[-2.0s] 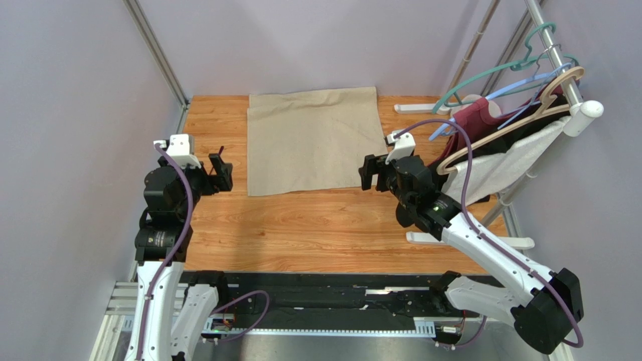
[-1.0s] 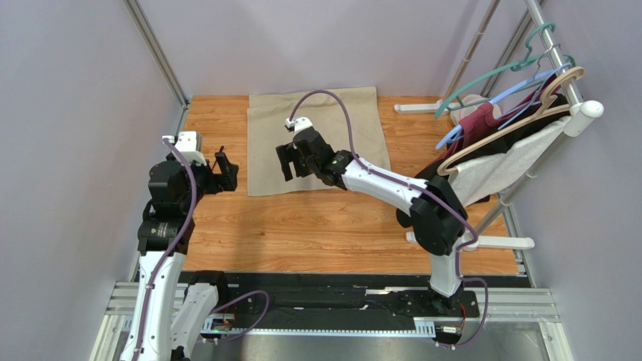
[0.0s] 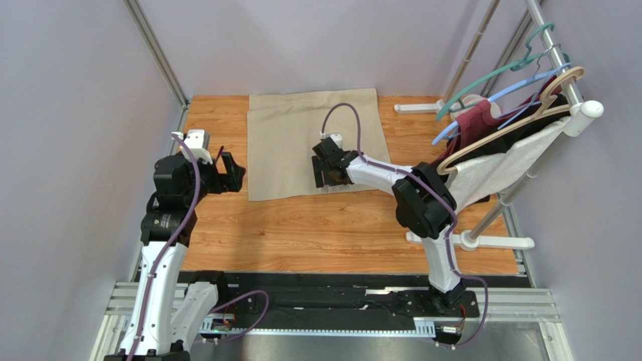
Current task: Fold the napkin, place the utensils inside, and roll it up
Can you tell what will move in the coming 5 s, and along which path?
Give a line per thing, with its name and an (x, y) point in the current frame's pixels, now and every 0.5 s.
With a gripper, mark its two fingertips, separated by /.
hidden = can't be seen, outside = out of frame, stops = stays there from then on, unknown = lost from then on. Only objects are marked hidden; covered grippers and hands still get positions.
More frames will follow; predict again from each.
beige cloth napkin: (316, 145) (318, 163) (317, 172) (317, 174) (317, 174) (317, 174) (317, 174) (317, 174) (310, 182) (306, 189) (318, 181)
robot's left gripper: (215, 167)/(243, 168) (216, 168)/(243, 169) (216, 168)/(244, 169) (187, 174)/(217, 166) (162, 180)/(193, 166) stops
robot's right gripper: (323, 184)/(343, 180) (322, 208)/(344, 204) (319, 219)/(341, 214) (294, 222)/(312, 212) (242, 243)/(251, 232) (240, 239)/(247, 228) (239, 236)/(244, 228) (243, 229)/(243, 228) (237, 240)/(237, 240) (233, 248)/(233, 248) (307, 164)/(307, 164)

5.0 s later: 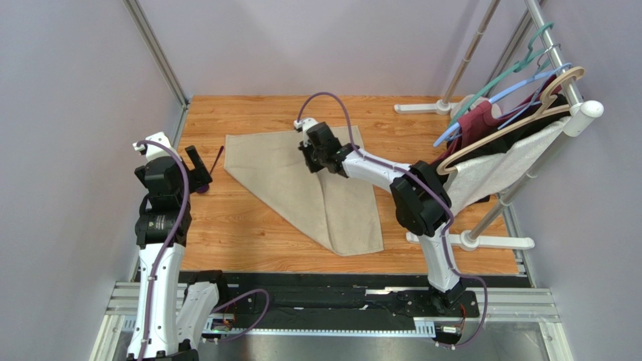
beige cloth napkin: (318, 180) (321, 177) (324, 174) (326, 171) (327, 169) (330, 166) (332, 164) stops
robot's right gripper: (307, 164)/(307, 164) (331, 150)/(331, 150) (343, 136)/(343, 136) (351, 133)/(351, 133) (351, 124)/(351, 124) (358, 125)/(358, 125) (363, 123)/(363, 123) (367, 122)/(367, 122) (369, 126)/(369, 126) (372, 125)/(372, 125) (367, 124)/(382, 120)

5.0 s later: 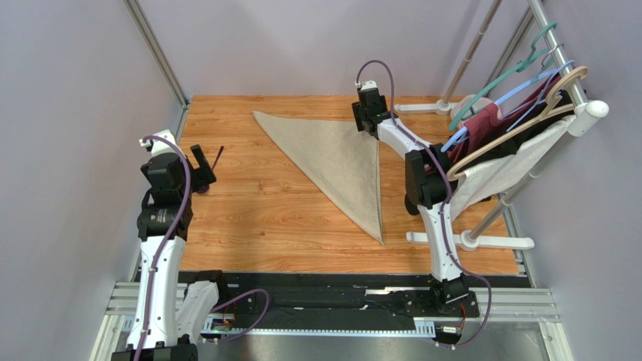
purple spoon: (210, 173) (210, 173) (210, 173) (210, 173) (210, 173) (210, 173) (210, 173) (210, 172) (217, 168) (245, 165) (286, 153)
robot's left gripper: (174, 178)/(204, 166) (178, 177)/(208, 166) (182, 175)/(212, 165) (196, 155)/(220, 155) (202, 165)/(217, 168) (204, 171)/(215, 173) (207, 173)/(213, 174) (209, 175)/(209, 175) (213, 165)/(213, 165) (249, 165)/(249, 165) (295, 153)/(295, 153)
robot's right gripper: (367, 123)/(382, 119) (335, 143)/(350, 138) (310, 174)/(322, 169) (313, 167)/(326, 162) (324, 172)/(338, 166) (326, 177)/(339, 171) (328, 178)/(341, 171) (328, 178)/(342, 172) (327, 180)/(340, 174) (327, 181)/(341, 175) (337, 176)/(351, 171)

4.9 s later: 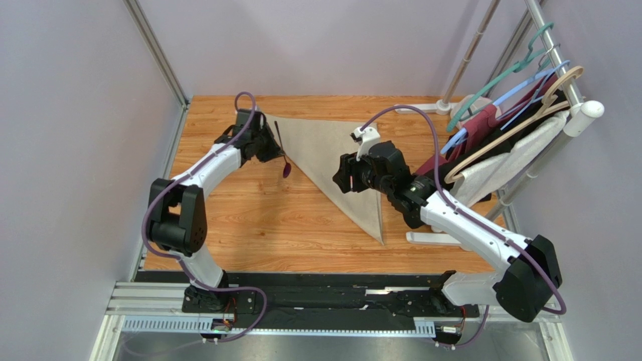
purple spoon: (283, 153) (300, 153) (318, 153) (317, 161) (316, 166) (315, 170) stops
robot's left gripper: (285, 153)/(285, 153) (319, 153)/(319, 153) (319, 154)/(319, 154) (317, 164)/(317, 164) (318, 167)/(318, 167) (316, 171)/(316, 171) (318, 173)/(321, 170) (313, 167)/(322, 159) (257, 131)/(273, 124) (260, 157)/(277, 160) (249, 159)/(268, 163)
robot's right gripper: (334, 178)/(348, 173) (346, 173)/(362, 168) (348, 175)/(364, 169) (348, 175)/(364, 169) (348, 174)/(364, 169) (348, 174)/(365, 169) (348, 175)/(364, 169) (349, 174)/(366, 169) (356, 204)/(371, 200) (375, 222)/(384, 223) (378, 236)/(384, 237)

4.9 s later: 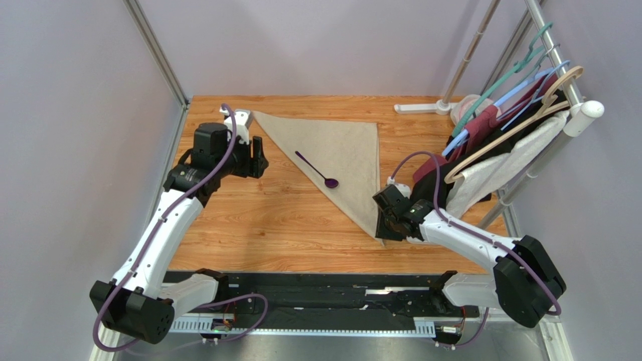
robot's right gripper: (378, 235)/(384, 236) (381, 240)/(382, 240) (380, 241)/(388, 242) (381, 242)/(393, 245) (384, 244)/(392, 247) (386, 245)/(387, 245) (388, 243)/(388, 243) (379, 221)/(379, 221) (358, 192)/(358, 192) (345, 206)/(345, 206) (342, 179)/(342, 179)

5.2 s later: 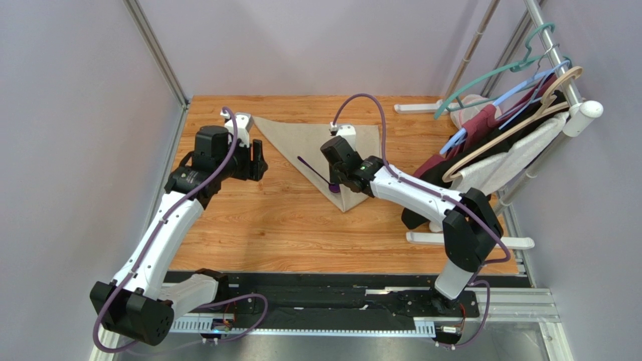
robot's right gripper: (337, 172)/(337, 172) (315, 162)/(315, 162) (306, 153)/(306, 153) (303, 154)/(303, 154) (303, 159)/(303, 159) (301, 158)/(301, 158) (288, 151)/(303, 147) (311, 170)/(323, 166) (307, 183)/(315, 178) stops

